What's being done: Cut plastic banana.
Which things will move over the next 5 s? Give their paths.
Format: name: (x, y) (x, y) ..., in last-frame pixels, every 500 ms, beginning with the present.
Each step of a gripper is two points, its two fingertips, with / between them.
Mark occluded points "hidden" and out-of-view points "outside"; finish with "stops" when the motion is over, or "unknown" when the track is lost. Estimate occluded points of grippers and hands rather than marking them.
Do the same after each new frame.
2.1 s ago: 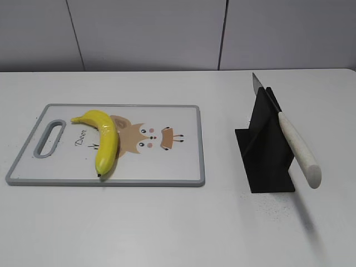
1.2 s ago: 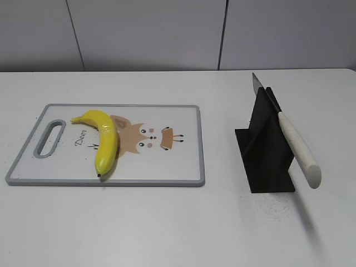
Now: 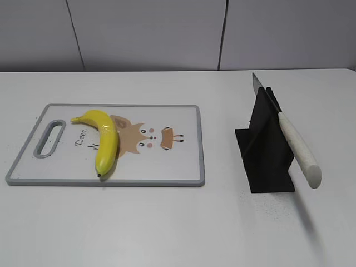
white-handled knife: (284, 127) (284, 127) (284, 127) (284, 127) (284, 127) (284, 127) (284, 127) (285, 126) (289, 122) (293, 111) (293, 81)
robot's right gripper: outside outside (344, 117)/outside (297, 146)/(327, 140) (287, 167)/(313, 163) (287, 168)/(311, 165) (293, 168)/(306, 167) (291, 169)/(304, 168) (298, 157)/(312, 156) (305, 144)/(319, 143) (305, 93)/(318, 92)

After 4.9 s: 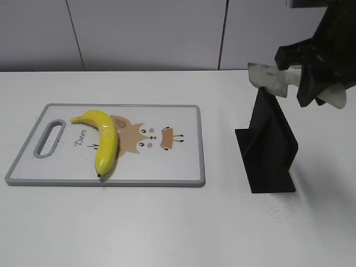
white-handled knife: (293, 85) (295, 62) (299, 37) (298, 17) (282, 17) (229, 27) (177, 49) (127, 49) (105, 51) (105, 61) (107, 72)
robot's left gripper: outside outside outside outside outside outside outside outside (47, 30)/(47, 60) (56, 45)/(57, 71) (61, 66)/(60, 87)
robot's right gripper: (304, 100)/(318, 98) (307, 78)/(320, 77) (310, 43)/(324, 41) (311, 31)/(325, 29) (308, 33)/(320, 29) (267, 44)/(274, 38) (231, 67)/(234, 60) (186, 58)/(187, 52) (165, 65)/(165, 58) (162, 74)/(162, 67) (162, 76)/(162, 70)

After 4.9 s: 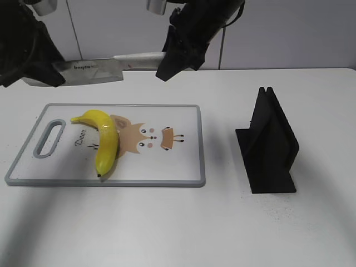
white-handled knife: (106, 69) (111, 82) (116, 95) (125, 108) (127, 115) (128, 119) (129, 120) (130, 121) (127, 121) (120, 98) (113, 69)
robot's left gripper: (60, 63)/(59, 85) (61, 75)/(61, 80) (66, 93)/(66, 94) (83, 121)/(83, 122) (87, 133)/(87, 134) (88, 138)/(88, 139) (89, 138)/(89, 139) (90, 141)/(90, 142) (87, 136)/(87, 137) (76, 111)/(76, 112) (60, 77)/(60, 77)
robot's right gripper: (162, 76)/(162, 70) (162, 76)/(162, 70) (164, 90)/(164, 84) (170, 111)/(170, 105) (171, 120)/(171, 114) (171, 124)/(171, 119) (171, 127)/(171, 121) (172, 130)/(172, 124) (171, 125)/(171, 119) (169, 102)/(169, 95) (168, 71)/(169, 63)

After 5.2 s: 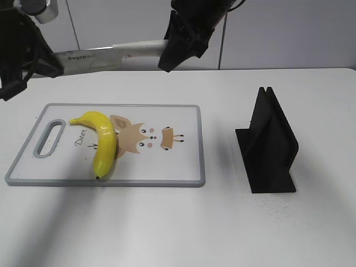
white-handled knife: (110, 57) (118, 54) (116, 40) (140, 28) (169, 2) (188, 1) (204, 8) (222, 26) (251, 62) (279, 84) (300, 80)
robot's left gripper: (57, 67)/(57, 71) (58, 36)/(68, 75) outside/(39, 12) outside outside outside outside outside outside outside outside
robot's right gripper: (168, 66)/(168, 58) (168, 63)/(169, 57) (173, 48)/(175, 41) (192, 39)/(195, 33) (209, 9)/(216, 5) (218, 9)/(227, 7) (232, 18)/(242, 16) (246, 33)/(257, 31) (276, 95)/(287, 93) (301, 118)/(313, 116) (321, 105)/(334, 105)

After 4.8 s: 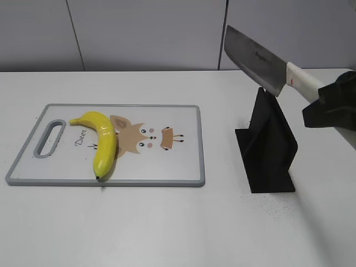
white-handled knife: (290, 83) (309, 77) (298, 91) (292, 97) (293, 92) (291, 95) (287, 107) (283, 116) (281, 118) stops
robot's right gripper: (312, 115)/(325, 114) (322, 105)/(336, 106) (304, 129)/(317, 129) (298, 120)/(311, 121) (300, 110)/(313, 111) (293, 124)/(306, 124) (288, 137)/(301, 137) (282, 137)/(308, 138) (274, 136)/(315, 138) (313, 87)/outside outside

